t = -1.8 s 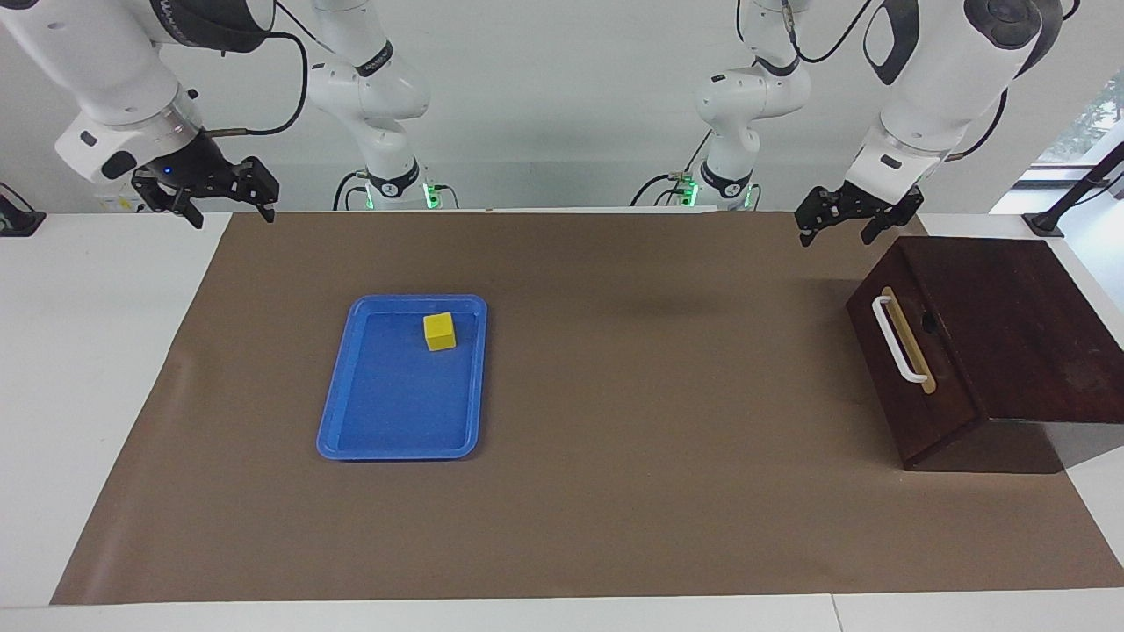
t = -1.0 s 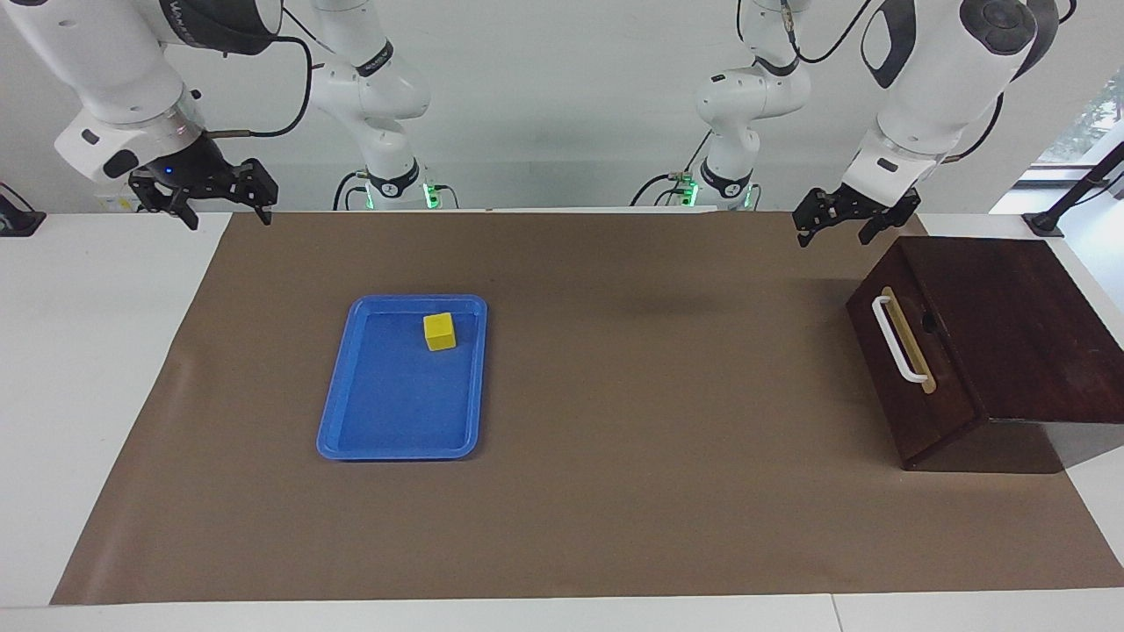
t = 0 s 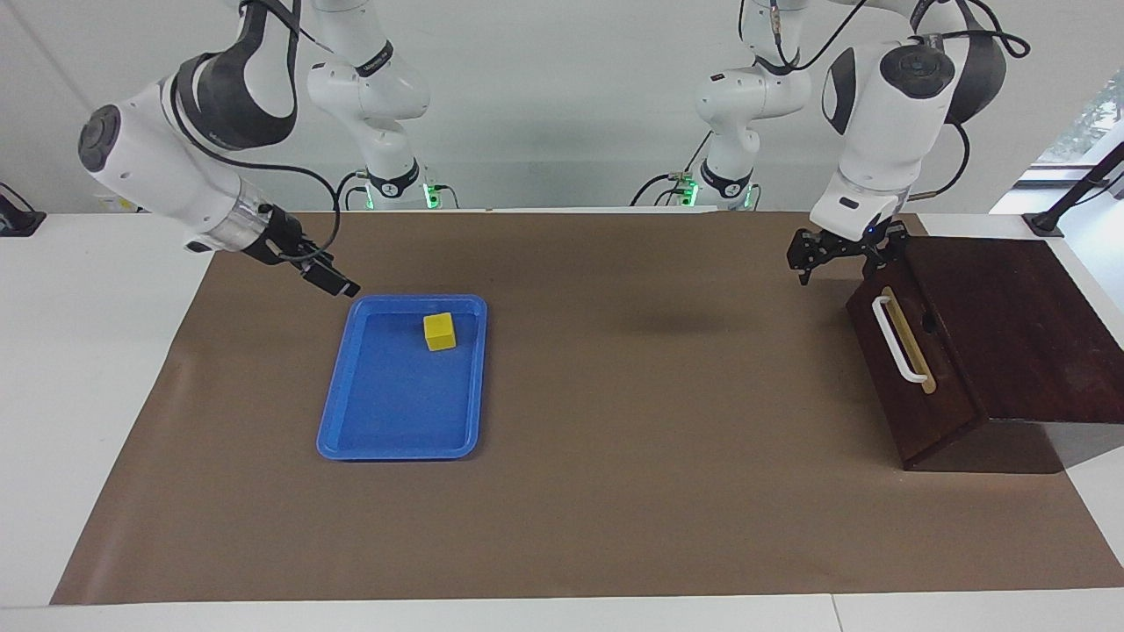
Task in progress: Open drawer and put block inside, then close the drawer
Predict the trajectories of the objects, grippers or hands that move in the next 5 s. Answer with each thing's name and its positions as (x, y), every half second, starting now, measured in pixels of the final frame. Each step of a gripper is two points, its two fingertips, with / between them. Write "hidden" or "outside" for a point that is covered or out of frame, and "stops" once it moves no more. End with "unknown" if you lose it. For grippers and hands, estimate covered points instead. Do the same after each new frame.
yellow block: (439, 330) (439, 330) (439, 330) (439, 330) (439, 330) (439, 330) (439, 330) (437, 335) (481, 315) (528, 300) (583, 296)
wooden drawer with white handle: (962, 346) (962, 346) (962, 346) (962, 346) (962, 346) (945, 346) (922, 346) (905, 346) stops
robot's left gripper: (808, 303)/(867, 298) (816, 343)/(873, 340) (837, 344)/(895, 336) (859, 347)/(916, 337) (849, 351)/(905, 341) (824, 353)/(880, 347) (790, 350)/(845, 347) (773, 347)/(827, 346) (773, 339)/(828, 338) (749, 306)/(808, 302) (709, 299)/(744, 267)
robot's right gripper: (362, 279)/(375, 313) (401, 304)/(401, 343) (419, 316)/(421, 356) (427, 314)/(430, 352) (429, 310)/(434, 347) (430, 311)/(434, 347) (433, 321)/(436, 342) (431, 324)/(432, 348) (486, 292)/(489, 320) (521, 285)/(525, 312) (577, 280)/(580, 308)

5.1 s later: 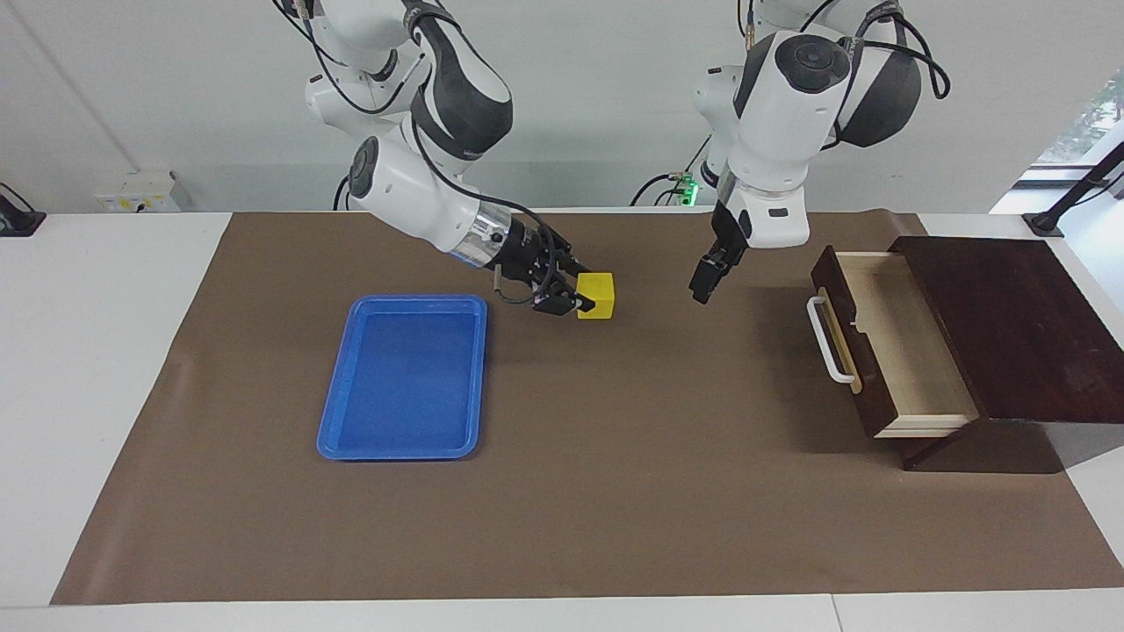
yellow block: (595, 295) (626, 292) (647, 286) (657, 283) (656, 285) (655, 288) (655, 288) (655, 288) (655, 290) (665, 293) (759, 306)
robot's left gripper: (703, 300)/(731, 264) (712, 311)/(707, 266) (691, 319)/(678, 273) (681, 323)/(669, 278) (676, 319)/(668, 288) (675, 317)/(668, 290) (675, 317)/(668, 290) (675, 317)/(668, 290) (675, 320)/(667, 293) (685, 323)/(678, 296) (778, 337)/(769, 308)
robot's right gripper: (590, 278)/(592, 305) (630, 274)/(631, 300) (645, 267)/(646, 294) (652, 265)/(654, 291) (650, 269)/(651, 296) (650, 270)/(651, 297) (650, 270)/(651, 297) (650, 270)/(651, 297) (649, 254)/(651, 300) (645, 255)/(647, 301) (528, 283)/(518, 336)

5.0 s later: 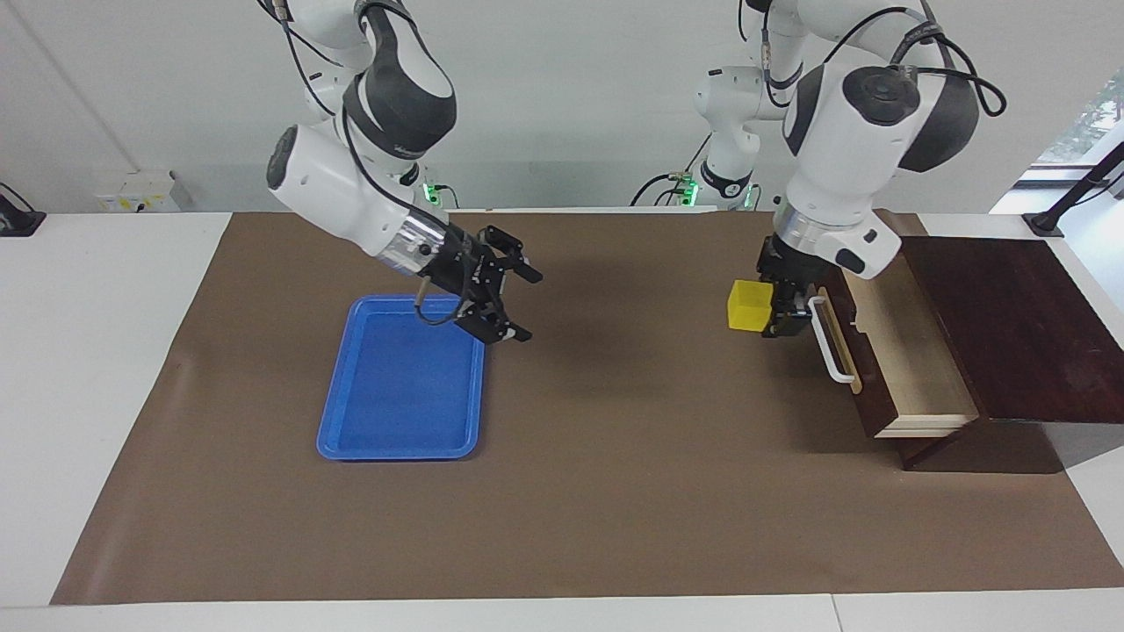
yellow block: (750, 305) (872, 315) (882, 327) (890, 335) stops
robot's left gripper: (769, 335)/(760, 307) (894, 342)/(882, 313) (900, 358)/(889, 330) (911, 362)/(899, 335) (904, 365)/(892, 339) (898, 360)/(887, 334) (895, 360)/(884, 334) (903, 366)/(884, 322) (884, 342)/(868, 296) (818, 358)/(806, 312) (849, 358)/(831, 314)
robot's right gripper: (537, 282)/(528, 335) (429, 277)/(425, 325) (345, 254)/(370, 286) (254, 247)/(308, 256) (200, 217)/(268, 217) (206, 223)/(271, 226) (208, 223)/(272, 227) stops

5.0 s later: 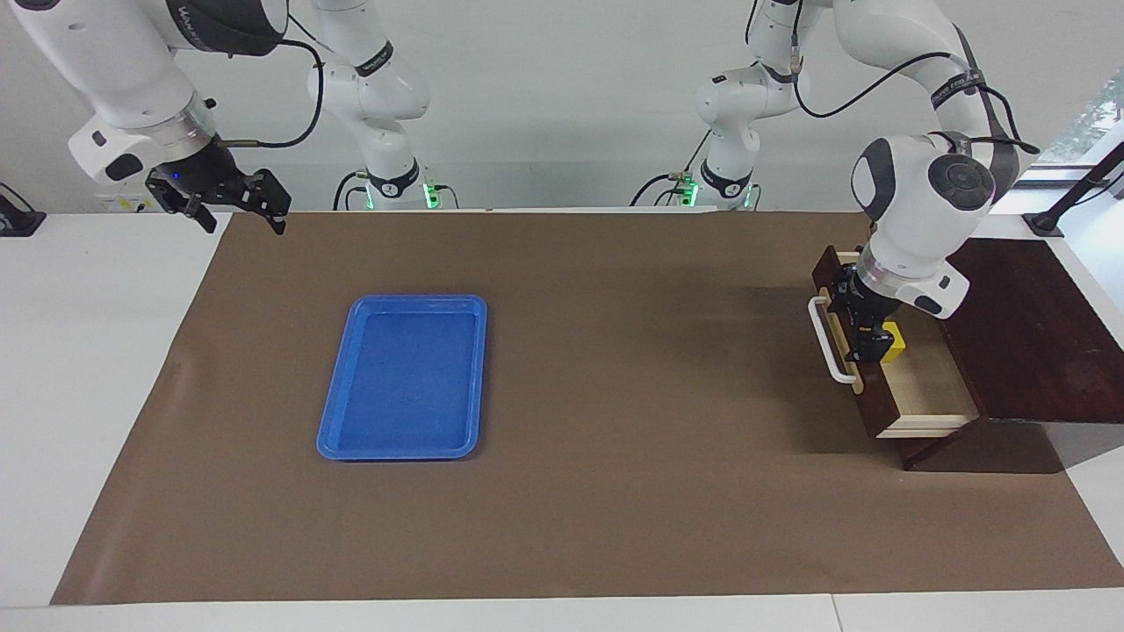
wooden drawer with white handle: (899, 346) (916, 346) (949, 346) (964, 346) stops
robot's left gripper: (851, 359)/(833, 314) (875, 358)/(855, 314) (909, 353)/(887, 309) (925, 349)/(903, 305) (934, 348)/(910, 305) (945, 347)/(919, 304) (895, 327)/(904, 287) (816, 273)/(864, 252) (825, 254)/(883, 247) (825, 252)/(883, 246) (836, 256)/(893, 248)

